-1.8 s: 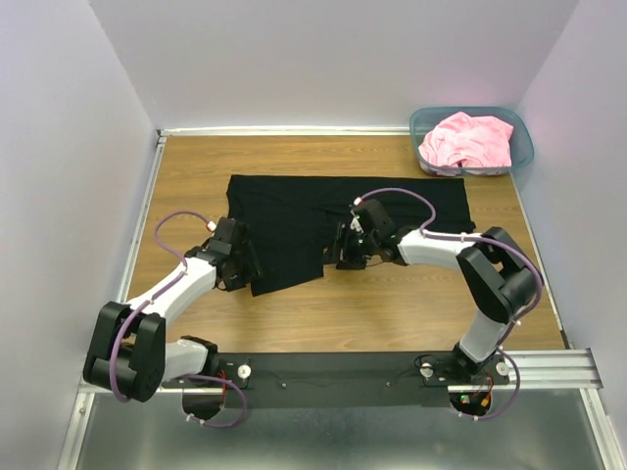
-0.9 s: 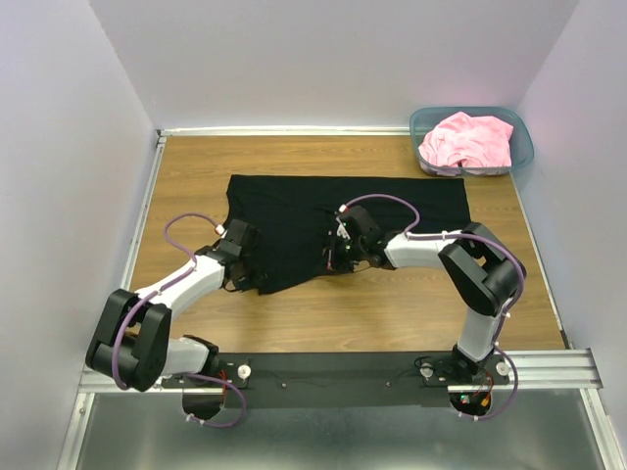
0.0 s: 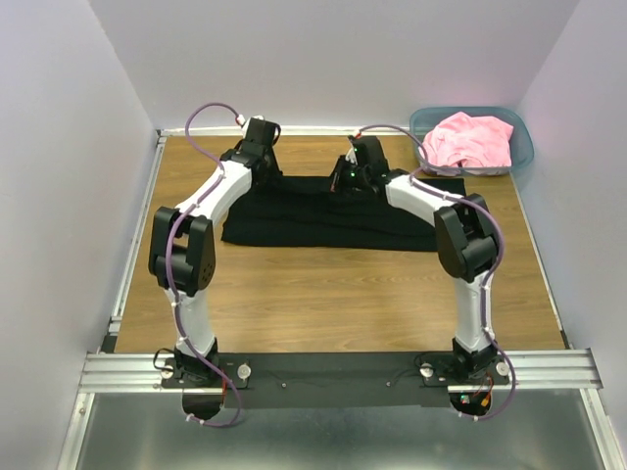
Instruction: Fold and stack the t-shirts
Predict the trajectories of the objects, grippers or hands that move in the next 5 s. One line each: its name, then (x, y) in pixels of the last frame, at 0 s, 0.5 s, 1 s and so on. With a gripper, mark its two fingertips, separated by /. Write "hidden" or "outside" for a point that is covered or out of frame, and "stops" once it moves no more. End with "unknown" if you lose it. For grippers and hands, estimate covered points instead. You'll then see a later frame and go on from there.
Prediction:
robot's left gripper: (270, 174)/(270, 174) (268, 176)/(268, 176) (267, 181)/(267, 181) (263, 183)/(263, 183) (265, 188)/(265, 188) (262, 192)/(262, 192) (258, 188)/(258, 188) (248, 198)/(253, 196) (244, 184)/(257, 180) (242, 191)/(256, 186) (243, 192)/(257, 187)
robot's right gripper: (320, 189)/(320, 189) (320, 186)/(320, 186) (322, 185)/(322, 185) (320, 187)/(320, 187) (324, 194)/(324, 194) (323, 199)/(323, 199) (319, 206)/(319, 206) (317, 210)/(325, 213) (315, 198)/(325, 202) (300, 189)/(309, 192) (311, 195)/(320, 199)

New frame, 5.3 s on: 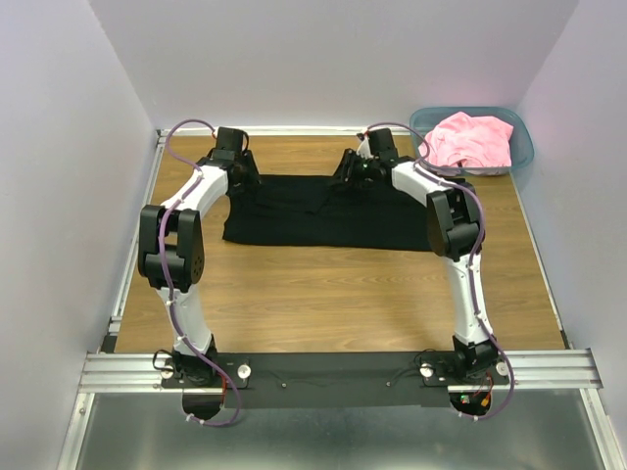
black t-shirt: (345, 212) (345, 212) (344, 212) (342, 211) (341, 211) (341, 211) (341, 211) (339, 211) (333, 214) stops
robot's left gripper: (248, 190)/(259, 186) (258, 185)/(260, 184) (262, 193)/(262, 193) (251, 193)/(258, 190) (231, 185)/(247, 178) (241, 220)/(243, 219) (227, 221)/(236, 216) (228, 236)/(232, 234) (213, 235)/(215, 233) (205, 238)/(217, 229) (238, 215)/(250, 209)
robot's right gripper: (326, 186)/(335, 190) (317, 195)/(324, 199) (302, 195)/(307, 197) (345, 195)/(352, 198) (437, 192)/(445, 198) (451, 212)/(453, 214) (458, 200)/(461, 204) (453, 230)/(455, 233) (457, 246)/(458, 248) (445, 243)/(452, 248) (410, 247)/(428, 251)

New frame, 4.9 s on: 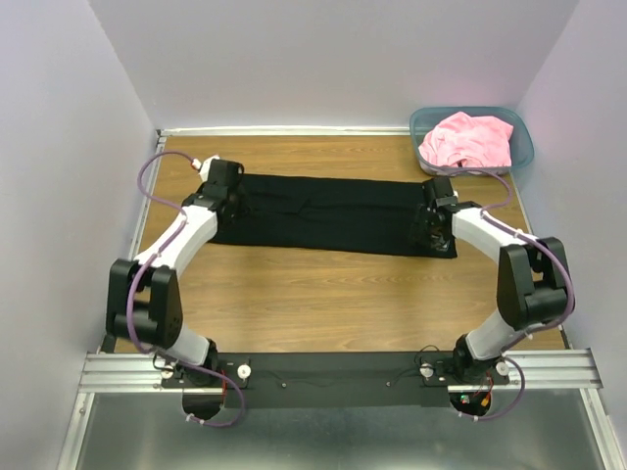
black t-shirt: (331, 215) (331, 214) (315, 240) (310, 245) (307, 250) (307, 250) (305, 241) (299, 233) stops
robot's left gripper: (232, 216)/(246, 209) (247, 208)/(257, 204) (252, 179)/(260, 177) (247, 169)/(264, 166) (251, 151)/(271, 143) (278, 202)/(296, 196) (281, 185)/(298, 180) (272, 172)/(294, 168) (255, 229)/(279, 222) (269, 315)/(292, 308) (267, 324)/(285, 318)
robot's right gripper: (413, 243)/(430, 248) (400, 251)/(418, 253) (335, 325)/(351, 317) (293, 344)/(308, 330) (349, 321)/(368, 307) (345, 328)/(363, 315) (322, 326)/(339, 314) (302, 311)/(326, 295) (356, 286)/(382, 280) (366, 298)/(381, 296) (362, 306)/(373, 304)

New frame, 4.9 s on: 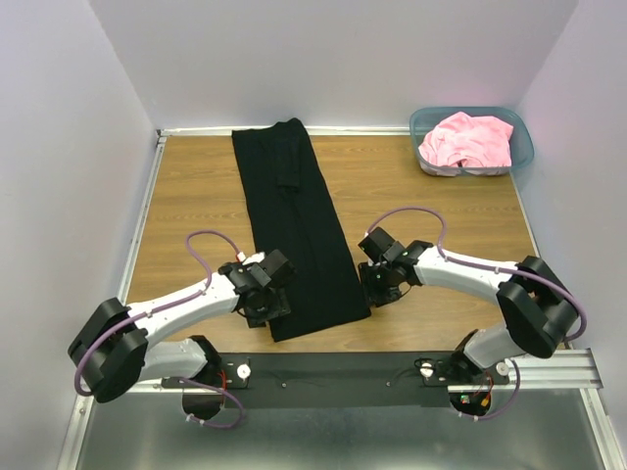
black t-shirt: (299, 233) (299, 233) (299, 233) (300, 233) (297, 227) (289, 205) (288, 195) stops
robot's left gripper: (267, 323)/(286, 317) (267, 327)/(285, 321) (272, 332)/(285, 328) (281, 335)/(286, 333) (287, 333)/(287, 333) (266, 270)/(266, 270) (254, 224)/(254, 224) (253, 221)/(253, 221) (254, 221)/(254, 221) (253, 219)/(253, 219) (239, 216)/(255, 208)
robot's right gripper: (364, 306)/(375, 304) (364, 308)/(364, 308) (366, 305)/(366, 305) (366, 304)/(366, 304) (371, 302)/(371, 302) (342, 223)/(342, 223) (337, 194)/(337, 194) (335, 191)/(335, 191) (335, 192)/(335, 192) (334, 193)/(334, 193) (333, 188)/(345, 188)

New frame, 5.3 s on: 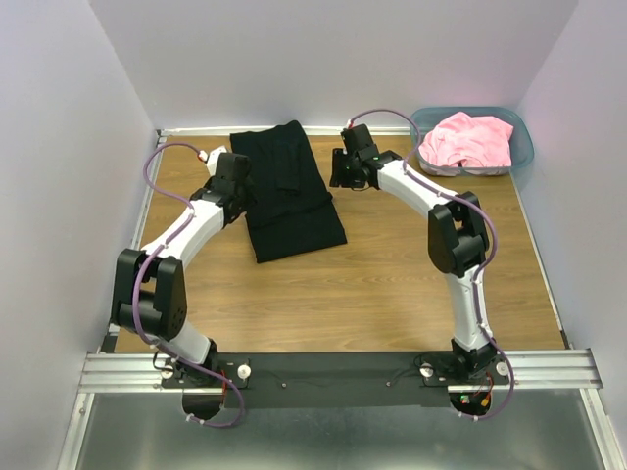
black t-shirt: (287, 192) (287, 192) (288, 192) (288, 192) (288, 191) (289, 192) (302, 206) (319, 225) stops
robot's left gripper: (237, 206)/(253, 198) (255, 227)/(256, 227) (267, 245)/(267, 245) (270, 244)/(270, 244) (270, 243)/(270, 243) (279, 230)/(279, 230) (285, 261)/(285, 261) (294, 273)/(294, 273) (303, 281)/(303, 281) stops
robot's right gripper: (331, 184)/(343, 185) (301, 210)/(311, 210) (280, 227)/(282, 227) (278, 212)/(279, 212) (300, 164)/(306, 165) (323, 211)/(329, 211) (343, 248)/(348, 249) (356, 263)/(363, 263) (340, 261)/(341, 261) (337, 252)/(337, 252) (332, 228)/(332, 228)

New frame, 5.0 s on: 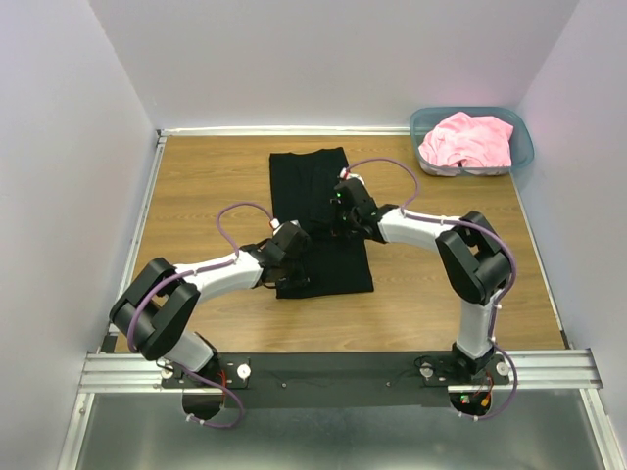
robot's left gripper: (306, 284)/(306, 284) (299, 272)/(299, 272) (283, 230)/(283, 230) (273, 232)/(277, 231) (285, 281)/(285, 281) (290, 284)/(290, 284) (296, 293)/(296, 293) (289, 299)/(289, 299) (277, 299)/(292, 292) stops
robot's right gripper: (332, 228)/(332, 228) (345, 204)/(347, 204) (349, 228)/(351, 228) (349, 263)/(351, 263) (359, 285)/(359, 285) (372, 283)/(372, 283) (371, 281)/(371, 281) (375, 286)/(375, 286) (379, 272)/(398, 279) (375, 280)/(392, 282) (371, 280)/(386, 280)

